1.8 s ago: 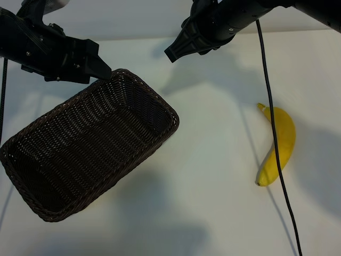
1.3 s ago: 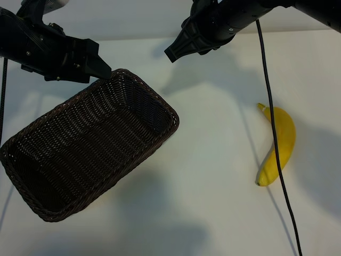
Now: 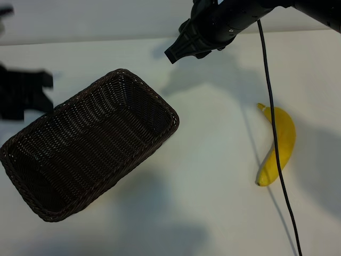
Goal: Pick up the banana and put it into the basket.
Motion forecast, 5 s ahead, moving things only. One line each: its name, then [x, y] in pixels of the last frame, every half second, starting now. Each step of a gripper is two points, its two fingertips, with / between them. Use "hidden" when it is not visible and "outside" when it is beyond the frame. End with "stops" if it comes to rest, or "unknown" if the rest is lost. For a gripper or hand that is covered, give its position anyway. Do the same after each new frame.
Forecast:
dark brown wicker basket: [89, 145] [89, 145] [89, 145] [89, 145] [89, 145] [89, 145] [91, 146] [101, 147] [119, 144] [124, 141] [124, 133]
robot's left gripper: [25, 114]/[52, 107] [19, 162]/[45, 151] outside/[16, 178] outside/[23, 190] [11, 190]/[35, 175] [27, 194]/[49, 179] [36, 189]/[49, 180] [37, 186]/[50, 177] [51, 155]/[58, 152] [62, 148]/[69, 146] [58, 135]/[65, 133]
robot's right gripper: [184, 50]/[199, 40] [182, 53]/[202, 40] [183, 55]/[203, 41] [184, 57]/[204, 43] [185, 60]/[206, 46] [185, 61]/[205, 47] [184, 64]/[204, 51] stops

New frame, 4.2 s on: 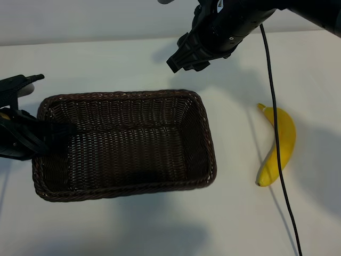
dark brown wicker basket: [125, 145] [124, 137] [127, 128] [138, 123] [150, 120] [154, 118] [159, 126] stops
robot's left gripper: [56, 148]/[63, 147] [58, 141]/[64, 139] [64, 140]/[70, 139] [73, 118]/[78, 117] [93, 122]/[99, 121] [97, 123]/[103, 121] [97, 129]/[116, 122] [88, 126]/[108, 121] [71, 119]/[93, 115] [59, 110]/[83, 108] [58, 107]/[82, 105]
robot's right gripper: [184, 65]/[204, 51] [184, 65]/[204, 52] [184, 65]/[204, 52] [184, 65]/[204, 52] [184, 65]/[204, 51] [184, 65]/[204, 51] [184, 65]/[204, 52] [185, 68]/[205, 54] [185, 68]/[205, 54] [206, 57]/[226, 42] [284, 58]/[309, 45]

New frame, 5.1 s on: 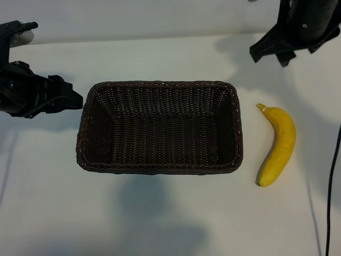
yellow banana: [280, 145] [280, 145] [280, 144] [281, 143] [281, 141] [281, 141] [281, 142] [280, 144] [287, 127] [290, 95] [259, 96]
robot's right gripper: [282, 64]/[307, 52] [283, 123]/[306, 112] [274, 125]/[299, 115] [269, 124]/[295, 115] [274, 135]/[298, 128] [267, 142]/[291, 135] [268, 141]/[288, 135] [271, 140]/[289, 135] [279, 114]/[297, 108] [291, 79]/[312, 72] [255, 85]/[274, 79]

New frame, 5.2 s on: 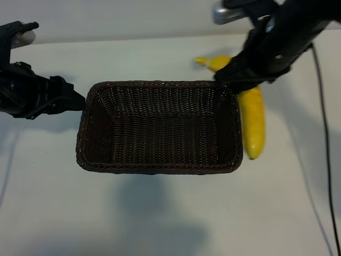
yellow banana: [242, 100] [205, 105] [195, 108] [184, 116] [173, 123] [161, 130] [157, 132] [155, 135] [153, 136] [152, 136] [152, 141]
robot's right gripper: [233, 90]/[252, 82] [195, 95]/[211, 84] [185, 104]/[192, 85] [170, 108]/[173, 88] [153, 126]/[155, 106] [151, 132]/[152, 113] [147, 133]/[149, 114] [146, 139]/[148, 121] [145, 137]/[147, 119] [142, 142]/[148, 112] [148, 138]/[157, 110]

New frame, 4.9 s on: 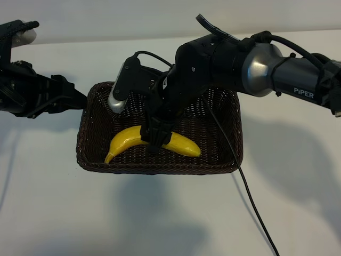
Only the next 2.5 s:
robot's right gripper: [146, 139]/[154, 111] [170, 124]/[180, 97] [199, 112]/[213, 87] [217, 97]/[238, 80] [210, 103]/[231, 87] [210, 103]/[231, 87]

